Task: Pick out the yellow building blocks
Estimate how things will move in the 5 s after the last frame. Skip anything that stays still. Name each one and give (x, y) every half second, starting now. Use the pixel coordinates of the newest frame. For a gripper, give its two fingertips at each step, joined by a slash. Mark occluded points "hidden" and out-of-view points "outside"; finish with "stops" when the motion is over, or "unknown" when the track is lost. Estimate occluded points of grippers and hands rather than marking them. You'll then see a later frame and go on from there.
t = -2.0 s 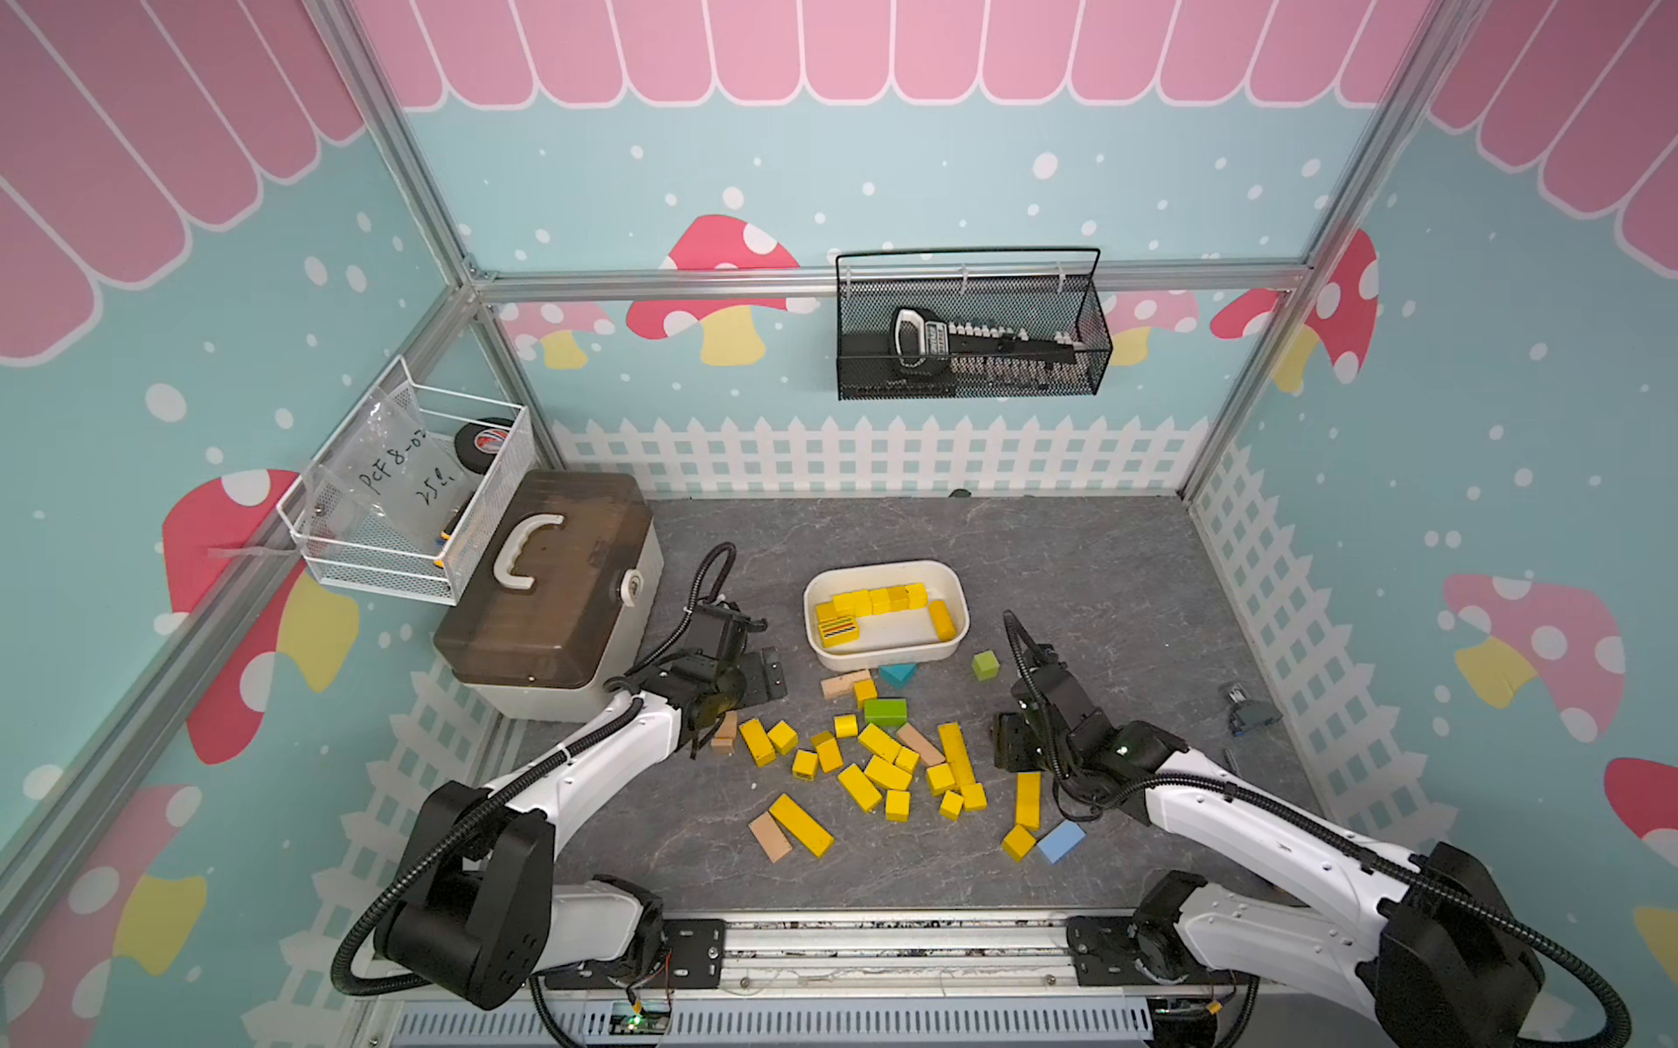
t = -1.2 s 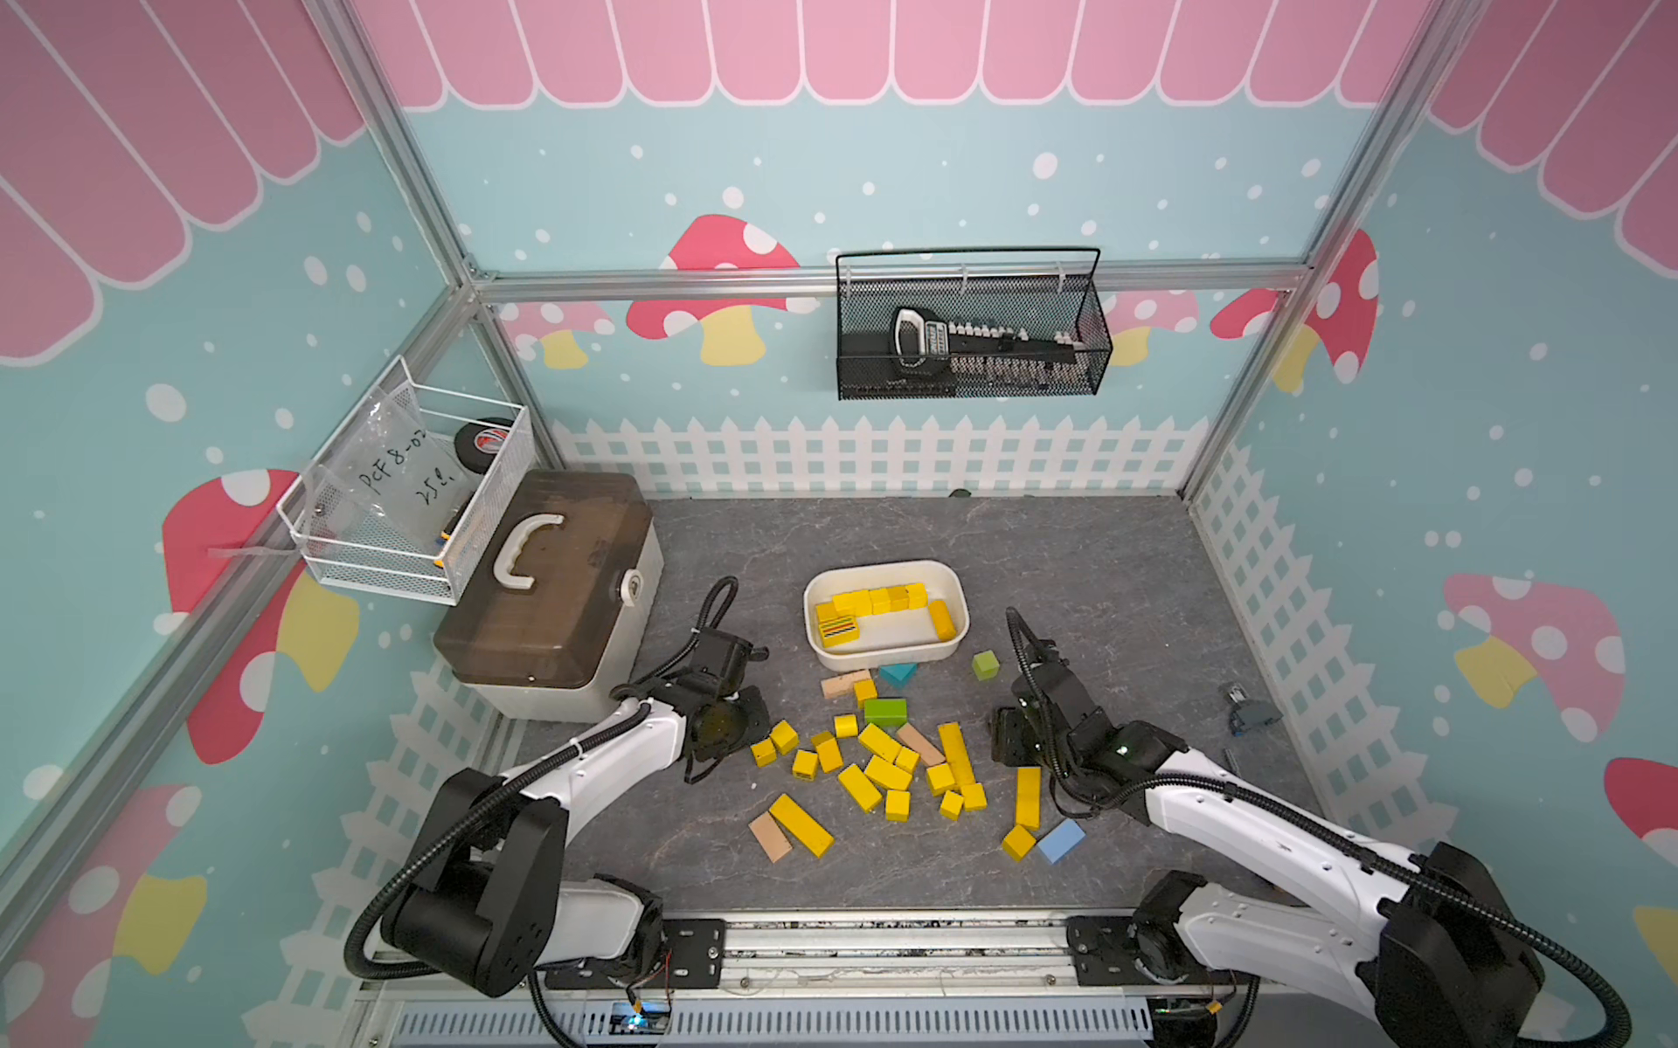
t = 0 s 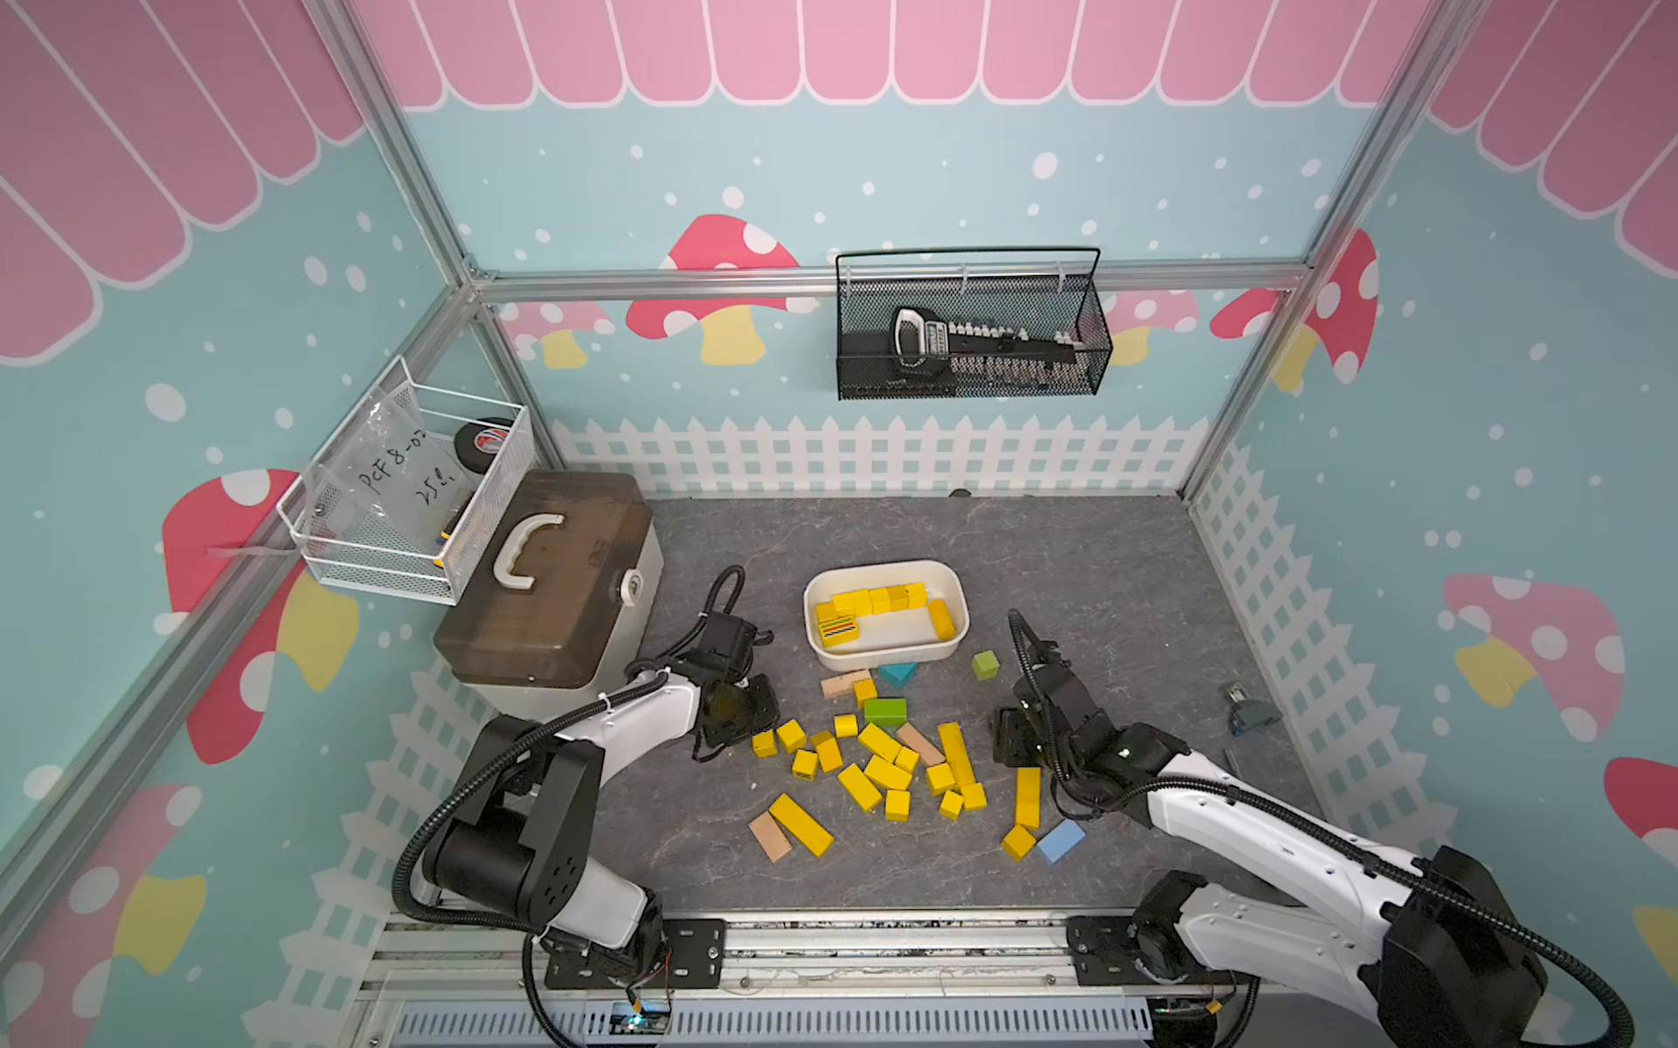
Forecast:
yellow rectangular block: (760, 736) (768, 705) (818, 652) (840, 645) (856, 641) (868, 640) stops
robot's left gripper: (757, 726)/(775, 718) (765, 688)/(783, 681) (835, 618)/(853, 615) (857, 620)/(874, 618) (850, 629)/(882, 628) (826, 626)/(863, 625) (781, 714)/(819, 710) (780, 732)/(817, 727) (790, 731)/(823, 726) stops

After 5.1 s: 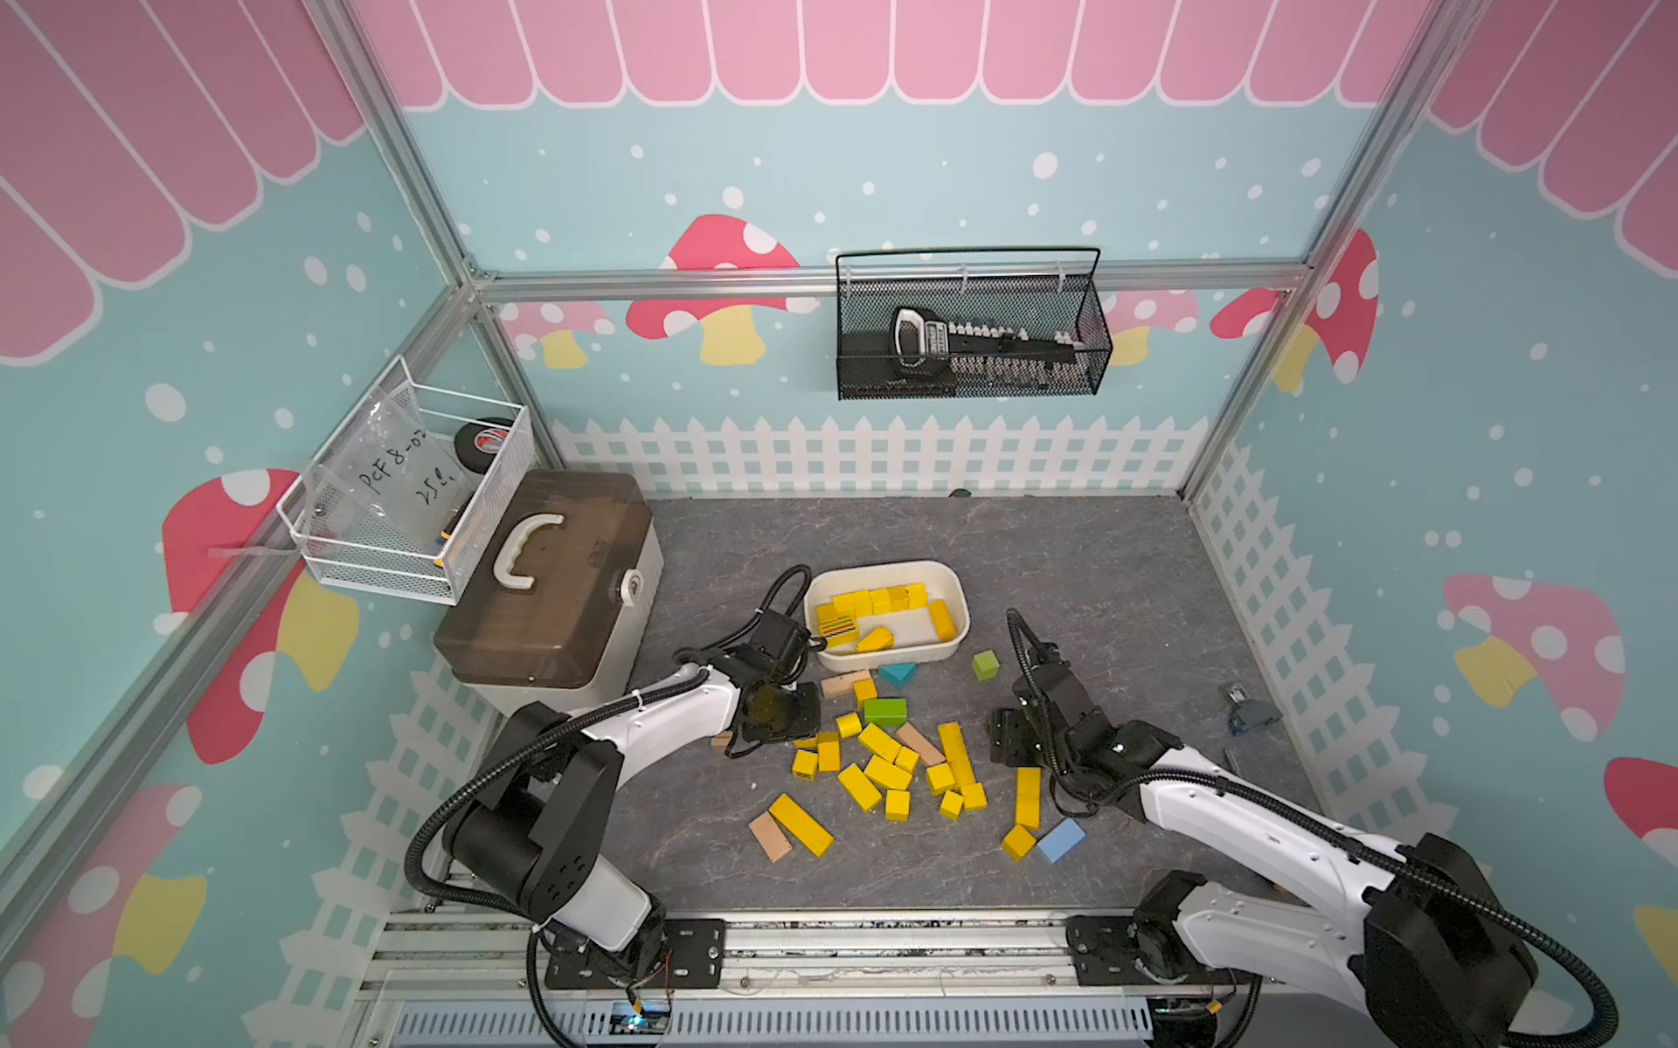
robot's left gripper: (799, 728)/(817, 725) (804, 705)/(822, 703) (836, 625)/(854, 623) (855, 609)/(872, 606) (855, 609)/(877, 605) (854, 609)/(877, 605) (816, 645)/(841, 641) (749, 662)/(808, 659) (730, 657)/(787, 648) (720, 665)/(776, 649) (720, 667)/(775, 649)
robot's right gripper: (988, 725)/(1037, 726) (988, 723)/(1037, 724) (989, 723)/(1038, 725) (993, 722)/(1043, 725) (995, 724)/(1044, 727) (995, 723)/(1044, 726) (994, 731)/(1042, 734) (1000, 755)/(1045, 764) (1011, 773)/(1046, 781) stops

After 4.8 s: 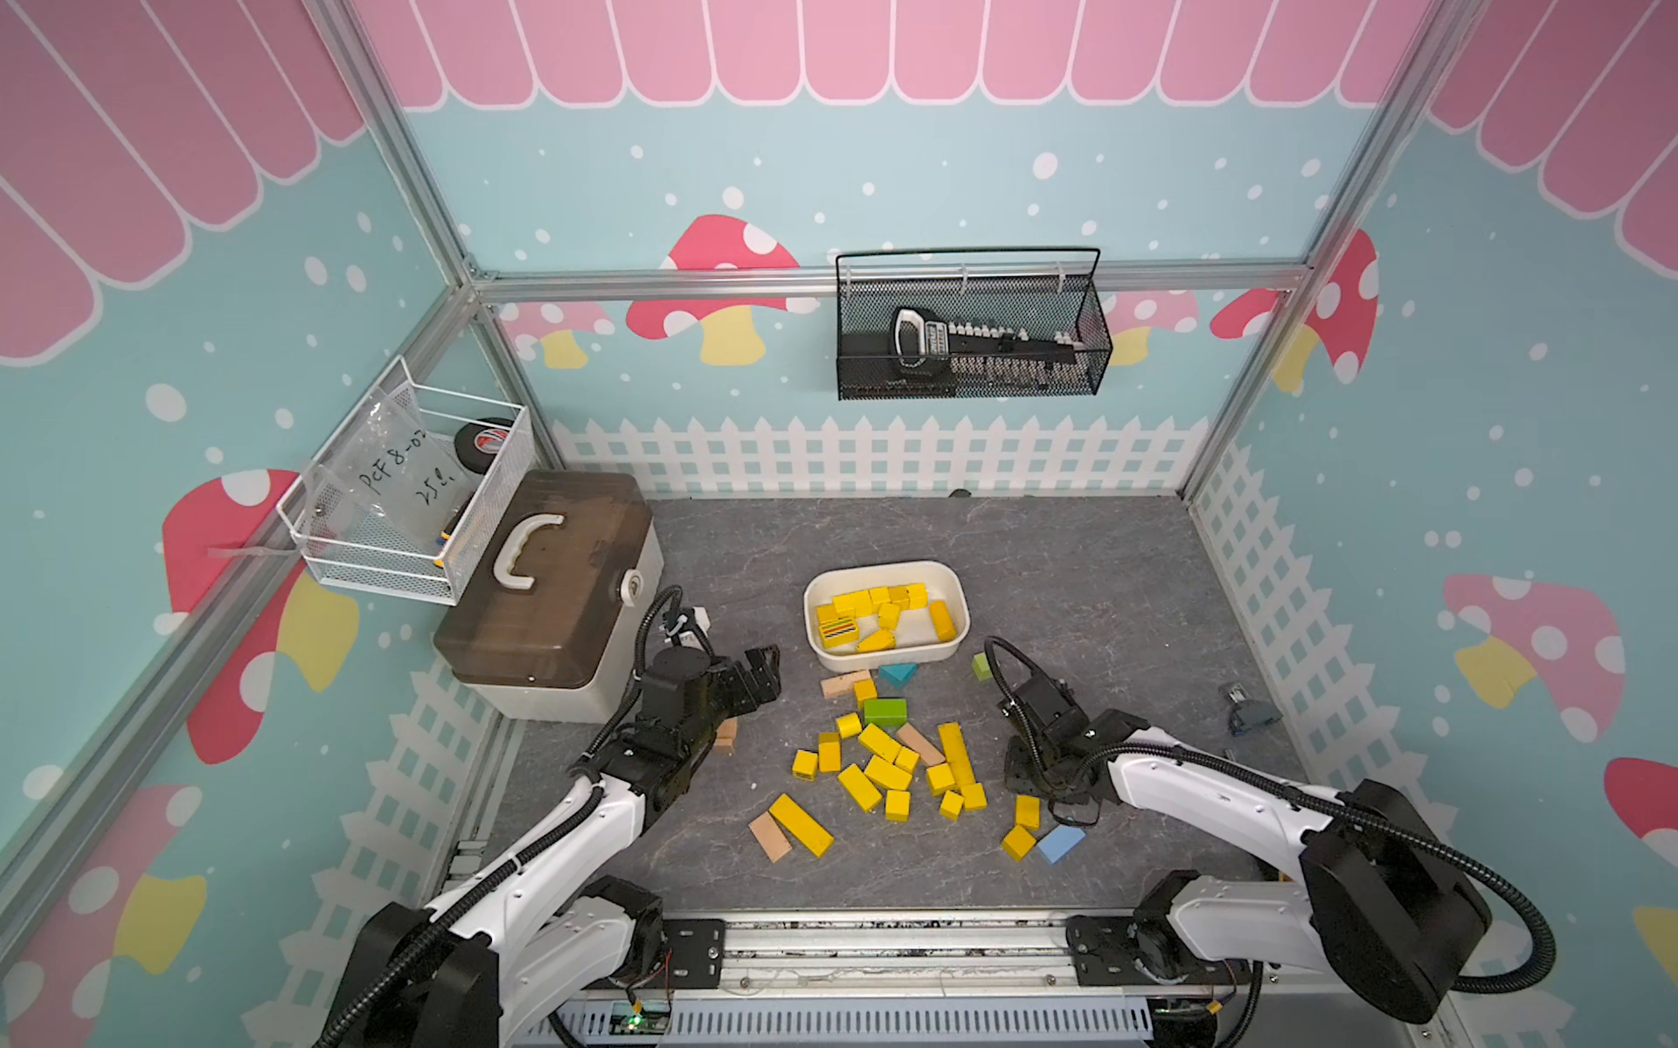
long yellow block: (1028, 799) (1028, 799) (1028, 799) (1003, 763) (941, 669) (912, 647) (889, 630) stops
robot's right gripper: (1013, 773)/(1040, 779) (1014, 774)/(1039, 779) (1015, 774)/(1035, 778) (996, 753)/(1015, 756) (915, 636)/(933, 636) (859, 607)/(876, 605) (854, 618)/(880, 616) (856, 620)/(882, 618) (916, 648)/(945, 644) (964, 709)/(994, 703) (956, 711)/(987, 705)

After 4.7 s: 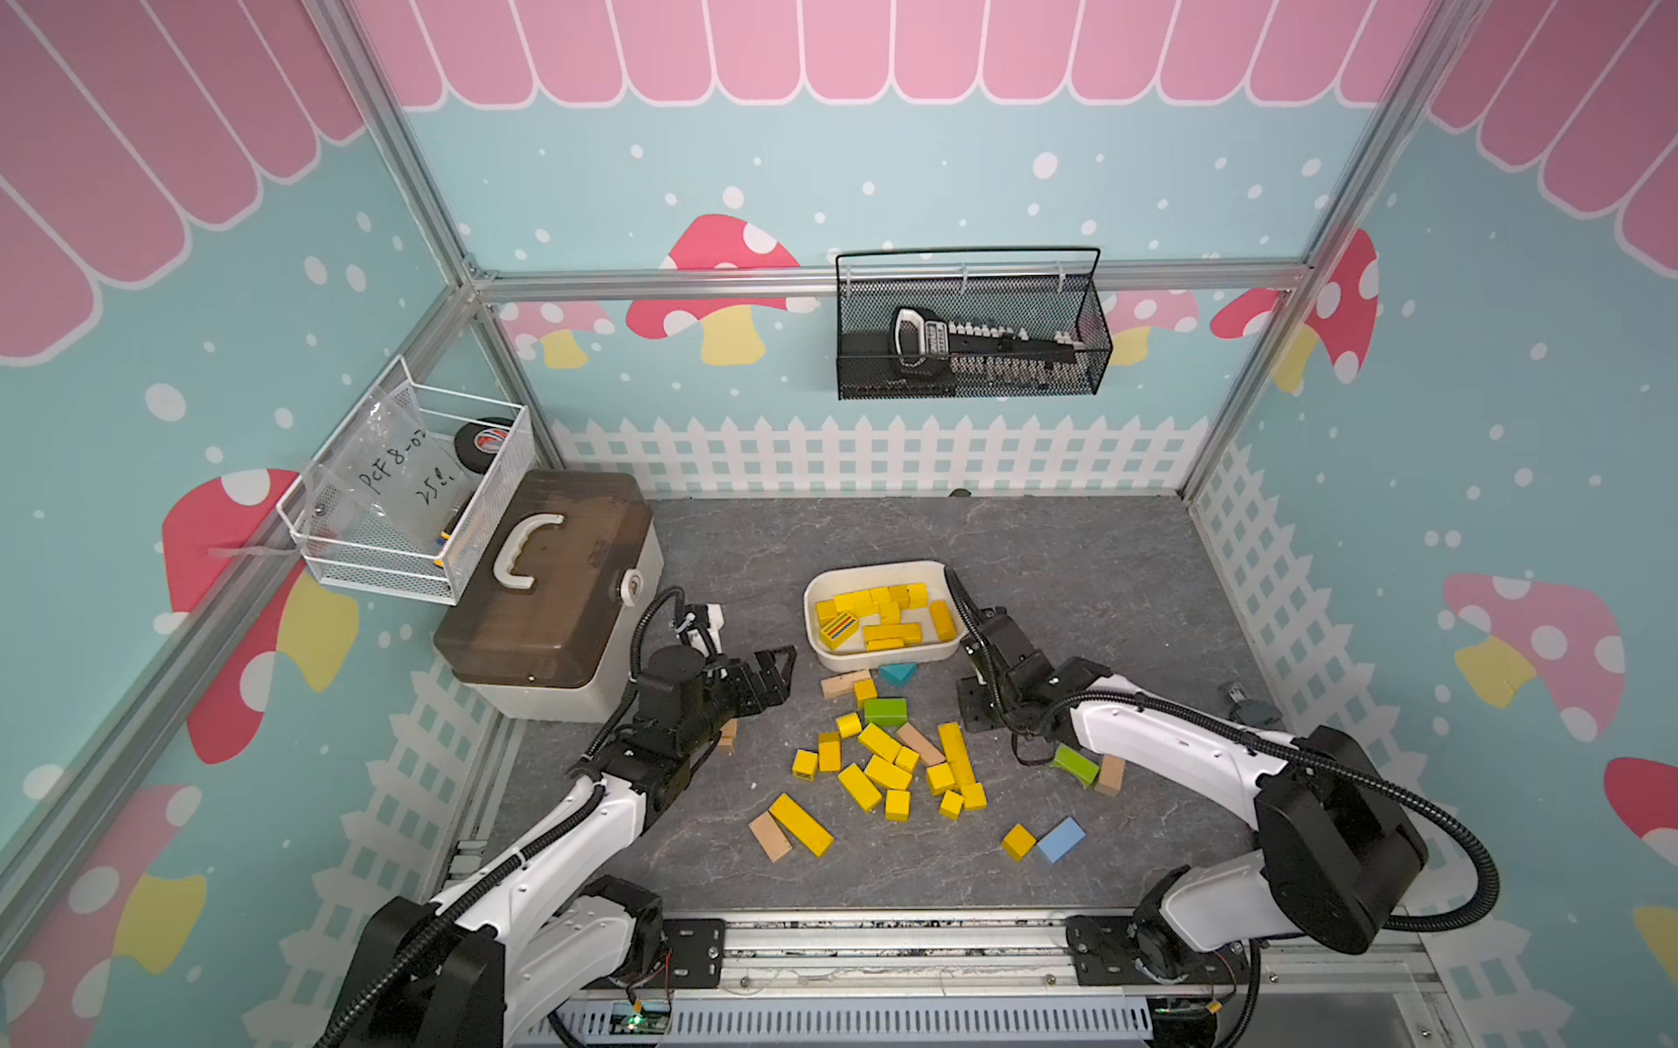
long yellow block: (957, 755) (957, 755) (957, 755) (959, 757) (963, 756) (953, 729) (930, 664) (919, 622) stops
robot's right gripper: (960, 701)/(993, 695) (950, 718)/(980, 712) (939, 724)/(969, 718) (939, 728)/(967, 722) (946, 727)/(963, 724) (939, 711)/(954, 708) (904, 616)/(919, 612) (903, 595)/(918, 592) stops

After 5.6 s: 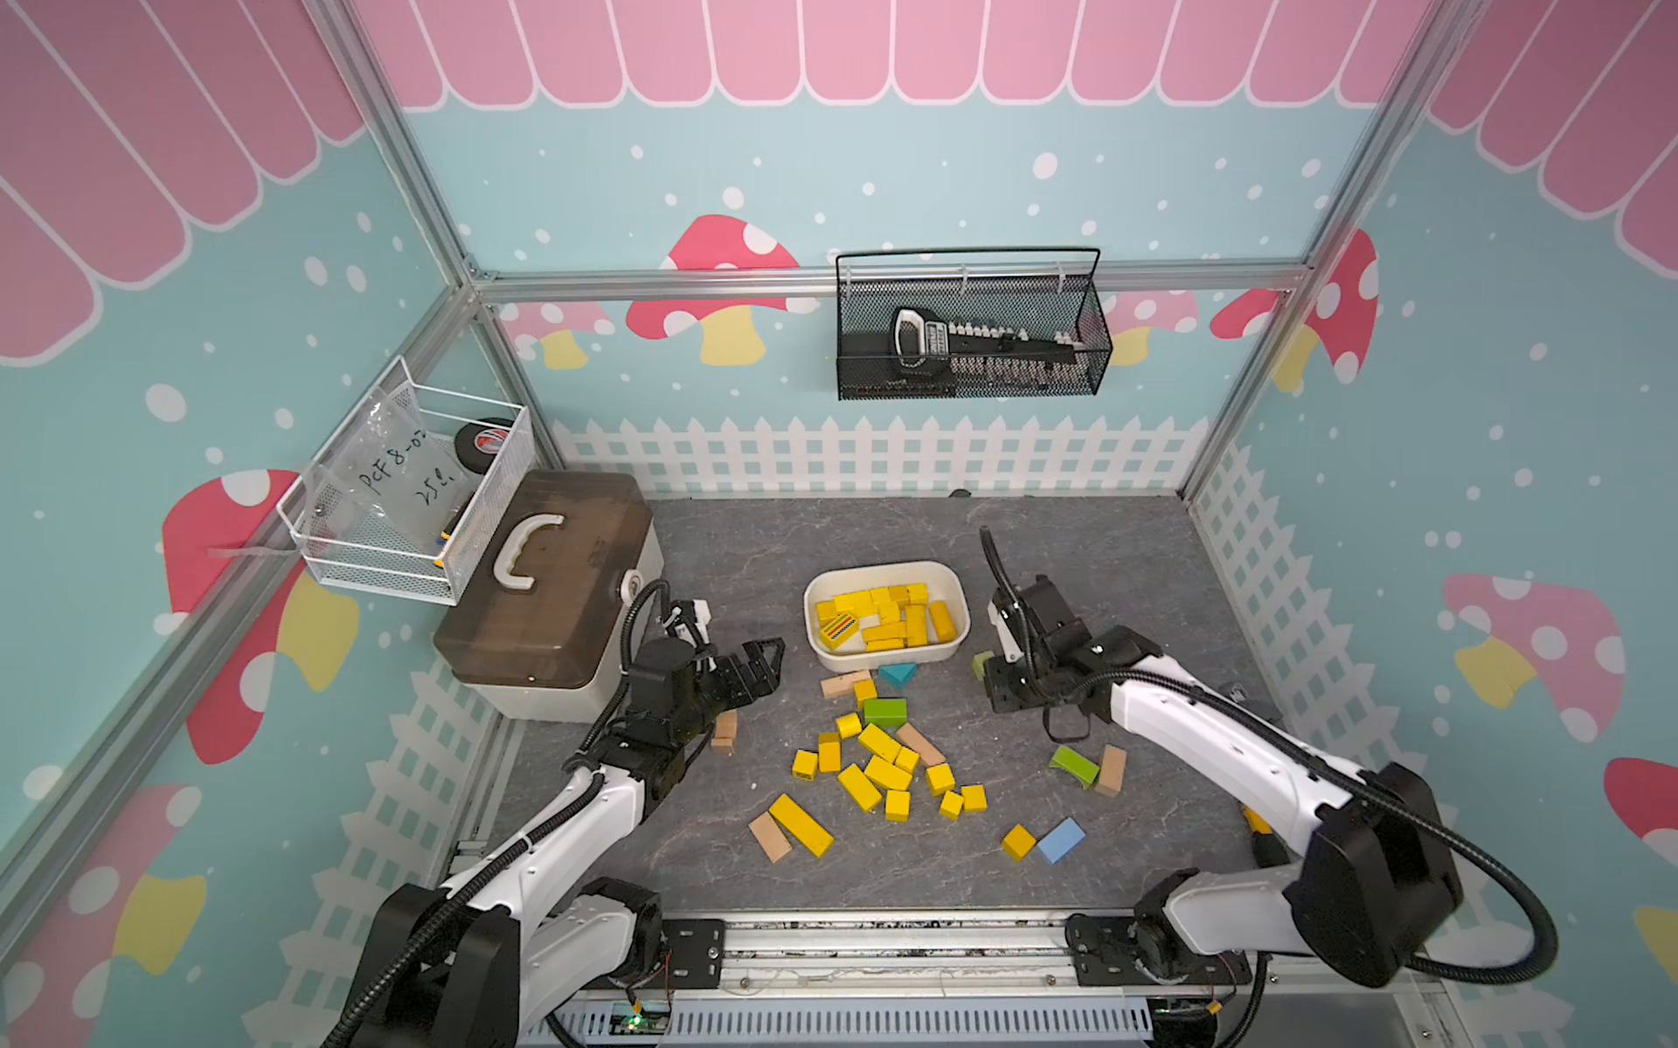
small yellow cube: (1017, 841) (1017, 841) (1017, 841) (1017, 841) (1015, 836) (998, 788) (962, 687) hidden (878, 616) stops
robot's right gripper: (987, 685)/(1010, 681) (998, 795)/(1027, 790) (1004, 844)/(1037, 843) (1003, 845)/(1033, 844) (1004, 831)/(1024, 830) (993, 792)/(1012, 792) (950, 677)/(969, 676) (912, 625)/(931, 623) (879, 622)/(896, 621) (860, 613)/(880, 612) (860, 615)/(882, 615)

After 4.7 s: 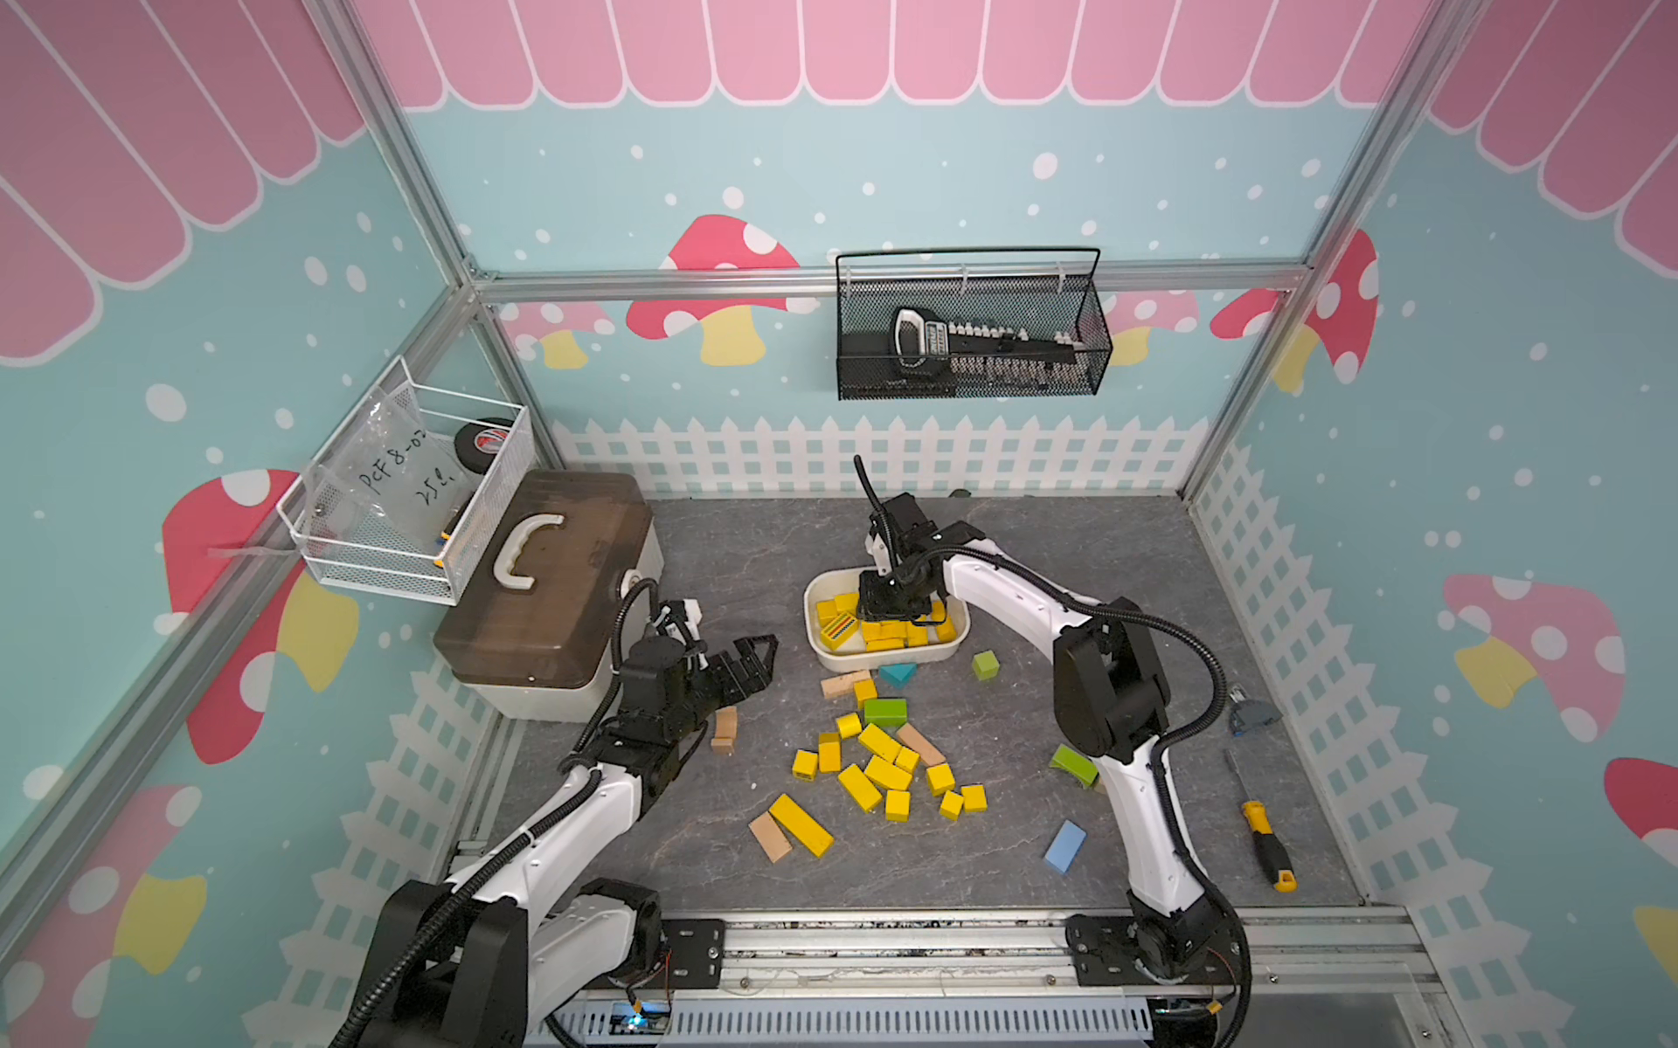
robot's left gripper: (728, 659)/(775, 641) (728, 660)/(775, 641) (739, 663)/(791, 650) (752, 697)/(813, 695) (776, 745)/(824, 750) (793, 753)/(827, 759) (798, 758)/(821, 763) (801, 758)/(819, 761) (800, 733)/(820, 736) (829, 632)/(848, 632) (836, 628)/(853, 631)
robot's right gripper: (858, 613)/(880, 612) (872, 627)/(895, 626) (954, 686)/(980, 684) (1001, 746)/(1028, 747) (996, 736)/(1024, 738) (996, 736)/(1023, 737) (996, 736)/(1024, 738) (998, 736)/(1026, 737) stops

